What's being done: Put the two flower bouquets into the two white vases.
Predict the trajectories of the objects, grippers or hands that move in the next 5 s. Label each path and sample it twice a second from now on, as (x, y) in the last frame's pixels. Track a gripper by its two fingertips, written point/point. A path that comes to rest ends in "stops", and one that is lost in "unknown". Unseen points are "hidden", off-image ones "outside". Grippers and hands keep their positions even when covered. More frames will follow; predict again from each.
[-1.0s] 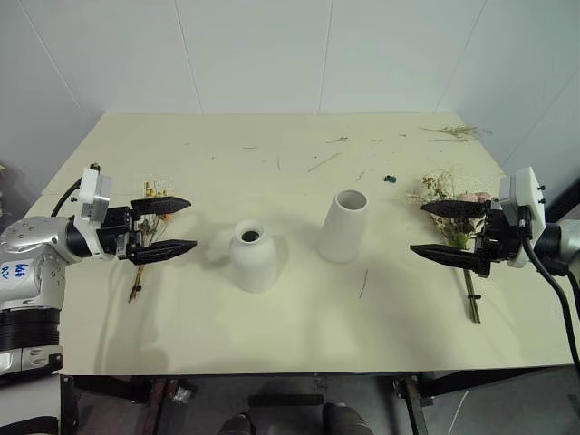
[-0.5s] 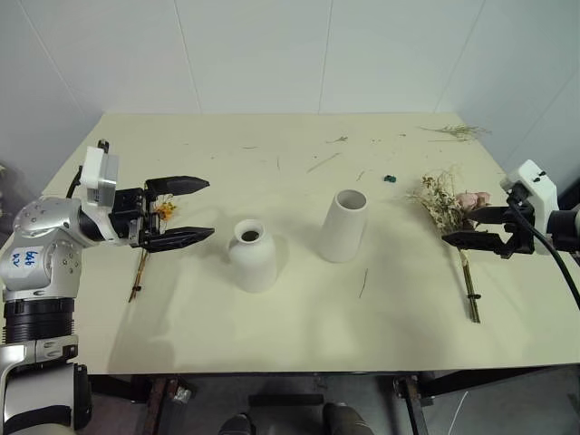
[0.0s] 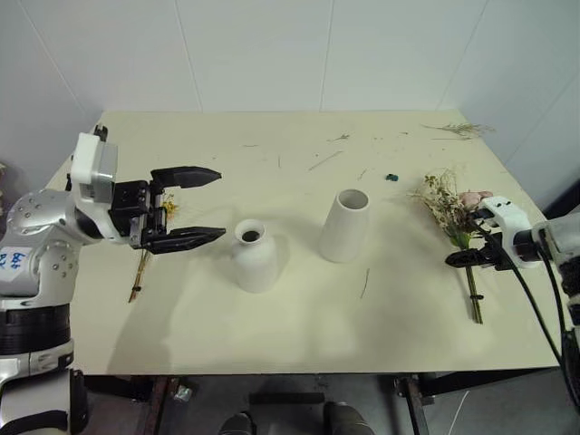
pink rose bouquet: (456, 223) (458, 224) (449, 136) (444, 33) (418, 61) (395, 103) (384, 134) (379, 142) (373, 150) stops
yellow dried flower bouquet: (151, 229) (151, 229) (151, 229) (151, 229) (151, 229) (151, 229) (153, 228) (157, 227) (161, 225) (163, 225) (173, 223)
left gripper: (222, 176)/(226, 231) (217, 178)/(225, 234) (223, 171)/(231, 221) (231, 179)/(242, 218) (224, 179)/(238, 217) (218, 173)/(234, 211) (203, 191)/(217, 221) (186, 224)/(195, 241) (168, 256)/(172, 262) (171, 254)/(174, 257) (165, 250)/(168, 253)
right gripper: (465, 234)/(445, 261) (459, 249)/(452, 256) (440, 179)/(436, 182) (402, 79)/(395, 84) (372, 119)/(365, 122) (358, 145)/(343, 157) (369, 169)/(352, 191) (381, 193)/(375, 231) (394, 218)/(398, 271) (389, 224)/(397, 283) (386, 223)/(396, 284)

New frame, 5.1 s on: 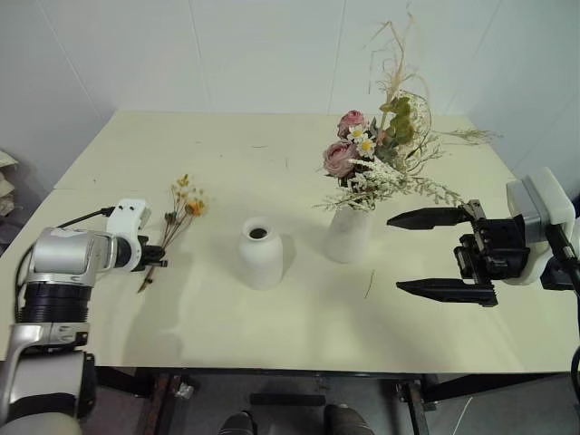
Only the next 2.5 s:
yellow dried flower bouquet: (176, 223) (185, 90) (194, 52) (247, 92) (270, 125) (288, 151)
left gripper: (163, 250)/(166, 253) (198, 156)/(200, 160) (219, 128)/(223, 132) (261, 167)/(265, 169) (262, 178)/(268, 187) (262, 188)/(270, 201)
right gripper: (386, 223)/(396, 284) (387, 214)/(386, 268) (383, 210)/(376, 258) (385, 213)/(372, 259) (389, 211)/(374, 256) (391, 209)/(376, 254)

